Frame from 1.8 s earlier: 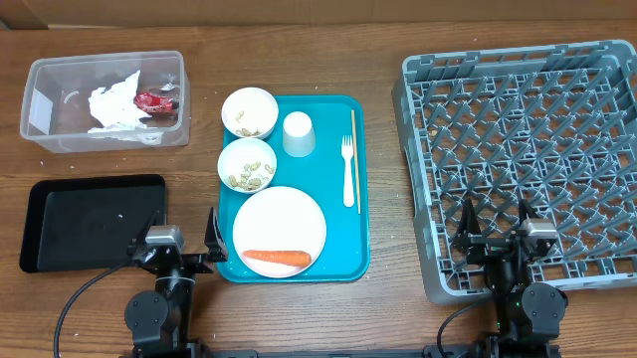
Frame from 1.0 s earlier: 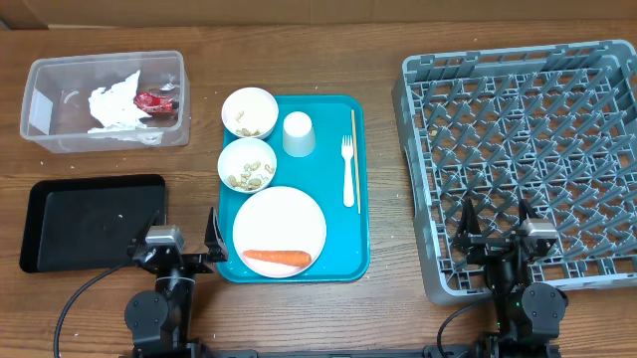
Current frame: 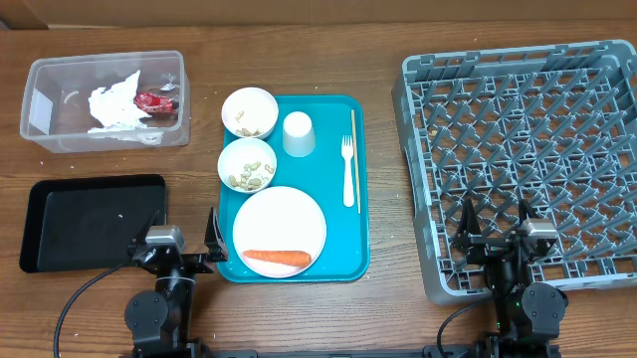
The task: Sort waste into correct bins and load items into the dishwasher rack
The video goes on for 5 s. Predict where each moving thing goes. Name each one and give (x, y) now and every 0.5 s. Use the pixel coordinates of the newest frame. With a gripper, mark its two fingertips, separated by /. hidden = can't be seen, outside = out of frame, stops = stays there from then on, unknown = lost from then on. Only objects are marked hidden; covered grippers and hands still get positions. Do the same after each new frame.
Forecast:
robot's left gripper: (159, 211)/(211, 209) (159, 211)/(211, 209) (197, 209)/(237, 215) (209, 208)/(252, 228) (222, 189)/(268, 197) (233, 186)/(281, 189) (234, 170)/(284, 175) (250, 172)/(293, 176) (253, 175)/(288, 179) (260, 172)/(279, 174) (266, 174)/(276, 175)

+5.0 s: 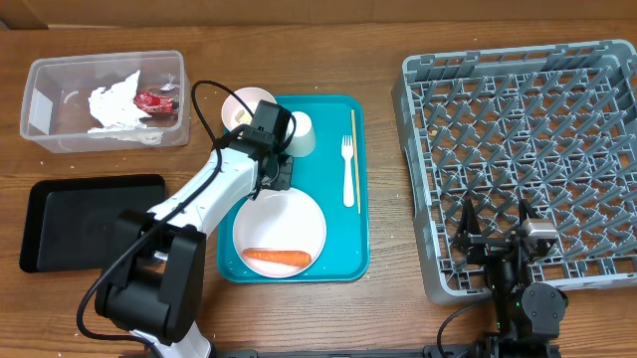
white bowl: hidden hidden (223, 154) (142, 179) (115, 200) (117, 210) (120, 199) (102, 197) (92, 195) (95, 195) (100, 185)
robot's left gripper: (266, 174)/(276, 175) (273, 165)/(273, 165) (264, 152)/(264, 152) (153, 152)/(154, 152) (121, 170)/(121, 170) (113, 191)/(113, 191) (108, 181)/(108, 181) (76, 190)/(76, 190) (71, 186)/(70, 186) (70, 185)/(70, 185) (83, 185)/(83, 185)

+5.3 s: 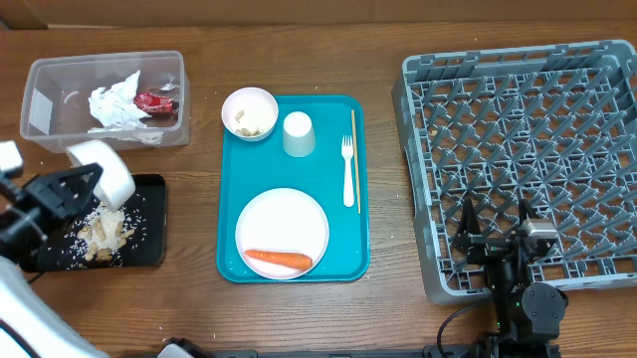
white bowl: (102, 174) hidden hidden (246, 165) stops
robot's left gripper: (100, 166)/(100, 165) (208, 134)/(209, 134) (265, 146)/(265, 146) (265, 162)/(271, 162) (253, 121)/(279, 121) (237, 114)/(263, 112) (251, 124)/(276, 123) (257, 122)/(276, 122) stops

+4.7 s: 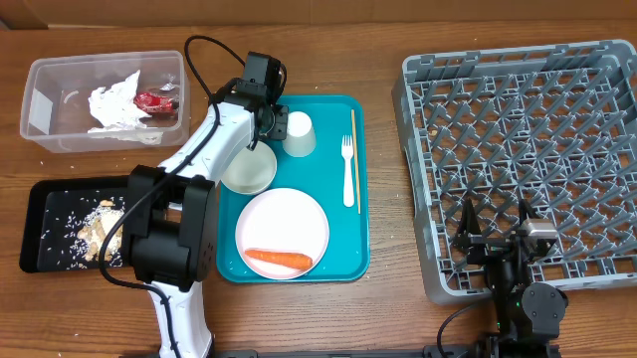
pink bowl: hidden hidden hidden hidden hidden hidden (49, 203) (103, 204) (106, 197) (109, 191) (116, 185)
robot's left gripper: (260, 123)/(276, 124) (265, 123)/(275, 125) (265, 127)/(275, 129) (272, 122)/(273, 122) (275, 88)/(275, 88) (200, 69)/(201, 68) (63, 156)/(64, 156) (107, 174)/(107, 173) (96, 180)/(96, 180) (105, 175)/(105, 175) (98, 165)/(97, 165)

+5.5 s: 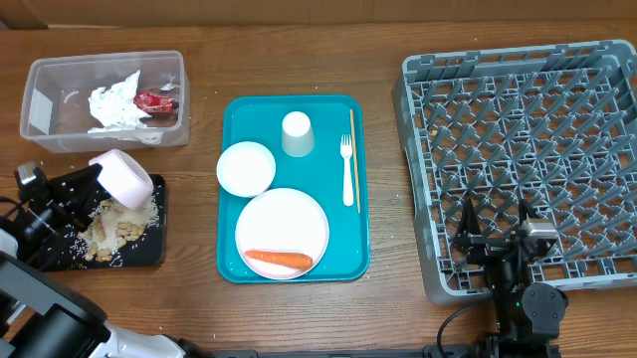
pink bowl: (122, 179) (142, 154) (161, 128) (204, 90) (233, 86) (246, 106) (254, 114) stops
robot's left gripper: (101, 167)/(101, 167) (100, 167)/(100, 167) (121, 151)/(121, 151) (244, 76)/(244, 76) (265, 89)/(265, 89) (263, 107)/(265, 107) (254, 116)/(273, 116) (234, 134)/(287, 135) (277, 221)/(314, 227) (251, 221)/(304, 226) (270, 261)/(307, 227)

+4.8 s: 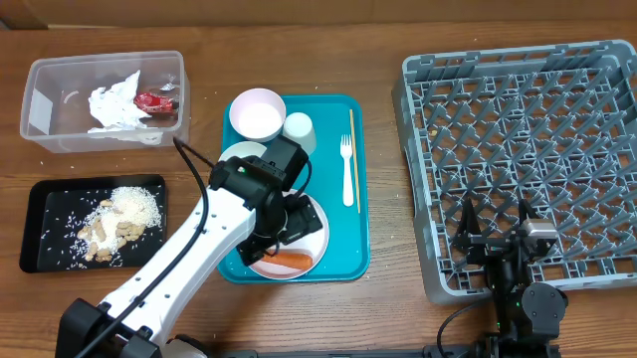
orange carrot: (280, 259) (280, 257) (281, 255) (282, 254) (283, 245) (273, 234) (229, 208) (142, 193) (100, 219) (94, 240) (96, 245)
robot's left gripper: (262, 254)/(309, 230) (276, 272)/(298, 228) (281, 272)/(297, 228) (286, 267)/(297, 235) (288, 254)/(294, 241) (277, 249)/(284, 238) (248, 211)/(256, 201) (132, 191)/(134, 179) (99, 227)/(98, 216) (94, 248)/(92, 214) (94, 236)/(107, 193)

